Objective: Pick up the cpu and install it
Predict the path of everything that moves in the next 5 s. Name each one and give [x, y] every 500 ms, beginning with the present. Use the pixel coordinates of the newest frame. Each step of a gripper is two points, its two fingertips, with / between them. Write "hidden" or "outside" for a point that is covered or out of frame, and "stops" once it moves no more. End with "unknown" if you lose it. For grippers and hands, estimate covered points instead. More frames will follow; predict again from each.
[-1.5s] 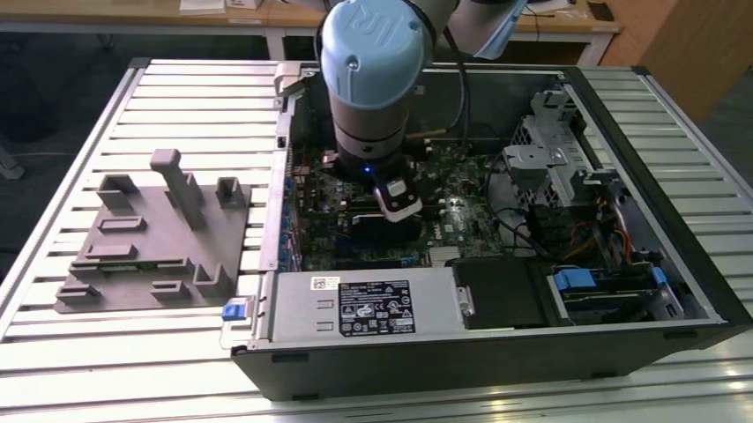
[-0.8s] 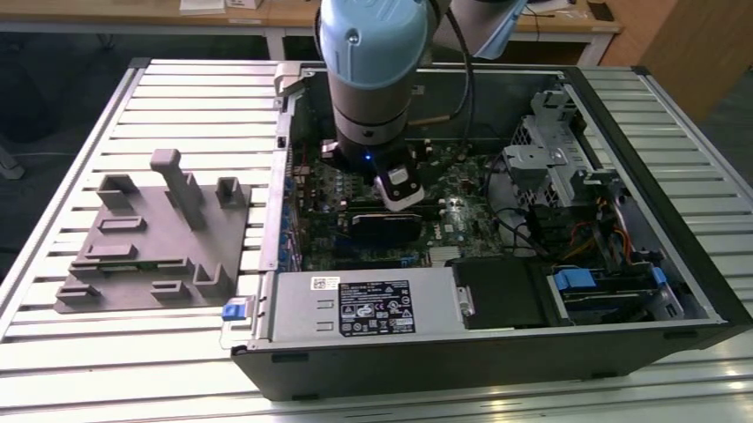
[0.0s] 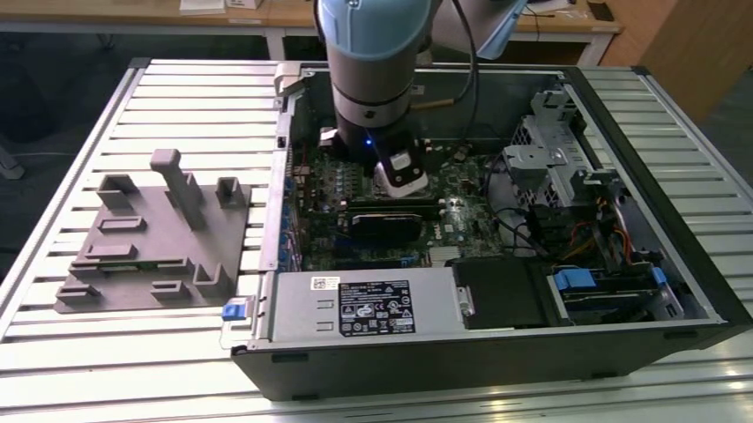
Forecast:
gripper: [371, 176]/[370, 176] [372, 184]/[371, 184] [372, 182]/[371, 181] [376, 181]/[375, 181] [384, 183]/[383, 183] [390, 185]/[389, 185] [389, 187]/[389, 187] [389, 189]/[389, 189] [388, 193]/[388, 193] [385, 196]/[385, 196] [381, 197]/[381, 197]

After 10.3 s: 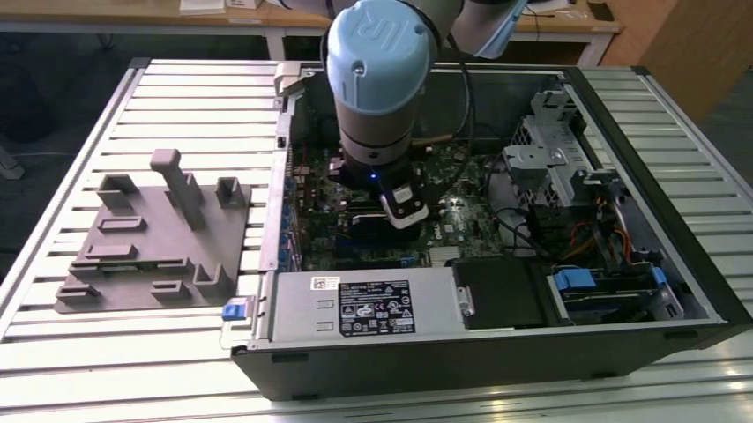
gripper: [376, 198]/[376, 198] [374, 199]/[374, 198] [373, 198]/[373, 198] [372, 196]/[372, 196] [371, 195]/[371, 195] [370, 195]/[370, 195] [370, 195]/[369, 195] [370, 195]/[369, 195] [370, 194]/[369, 194] [370, 186]/[370, 186] [370, 184]/[370, 184]

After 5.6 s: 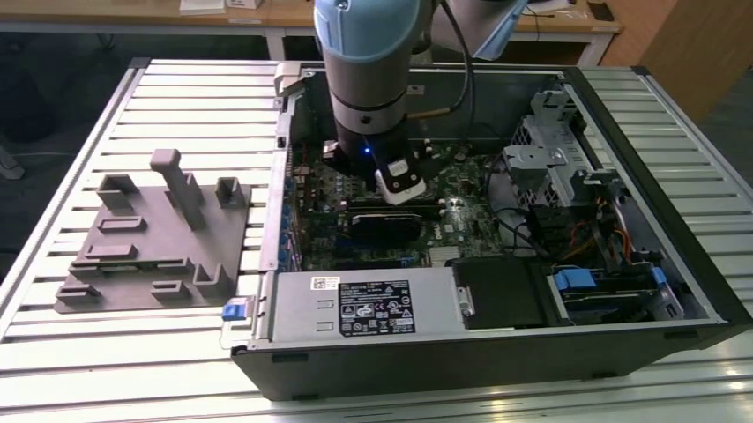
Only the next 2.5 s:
gripper: [373, 190]/[373, 190] [377, 188]/[377, 188] [378, 183]/[378, 183] [383, 181]/[382, 181] [389, 180]/[389, 180] [396, 180]/[395, 180]

